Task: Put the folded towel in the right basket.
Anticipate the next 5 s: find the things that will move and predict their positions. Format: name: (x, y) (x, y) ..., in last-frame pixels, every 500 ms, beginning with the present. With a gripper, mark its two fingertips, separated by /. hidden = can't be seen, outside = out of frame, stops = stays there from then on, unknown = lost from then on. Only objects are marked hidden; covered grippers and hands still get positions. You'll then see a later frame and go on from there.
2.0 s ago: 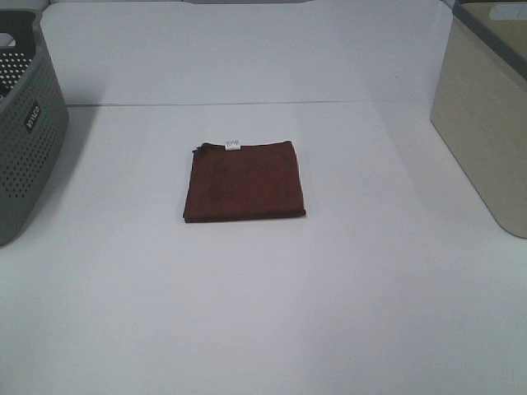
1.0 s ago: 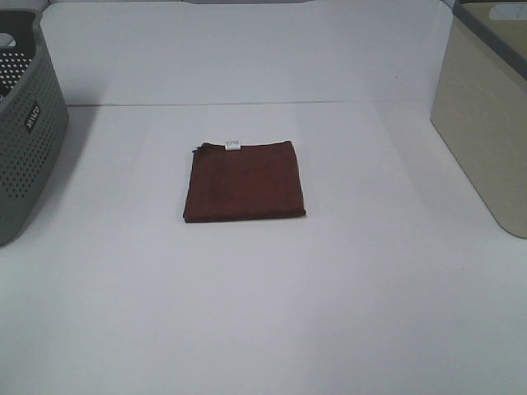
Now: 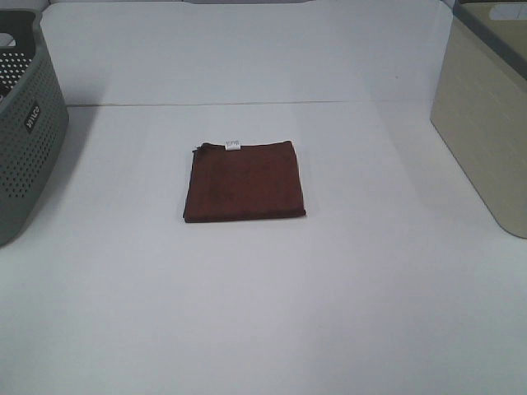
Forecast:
black robot gripper: outside outside outside outside outside outside (463, 63)/(510, 65) (333, 134)/(402, 135) (302, 160)/(362, 165) (291, 159)/(343, 174) (274, 161)/(320, 181)

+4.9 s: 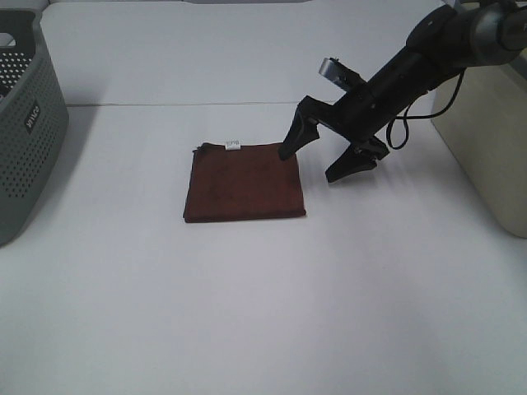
folded brown towel: (245, 181) (240, 182) (223, 180) (238, 159) (290, 114) (378, 43) (454, 12) (512, 10) (515, 15) (520, 36) (525, 53)
black robot gripper: (282, 158)/(329, 180) (250, 169)/(296, 182) (248, 182)/(270, 184) (258, 150)/(267, 148) (267, 105)/(274, 103) outside outside outside outside outside outside

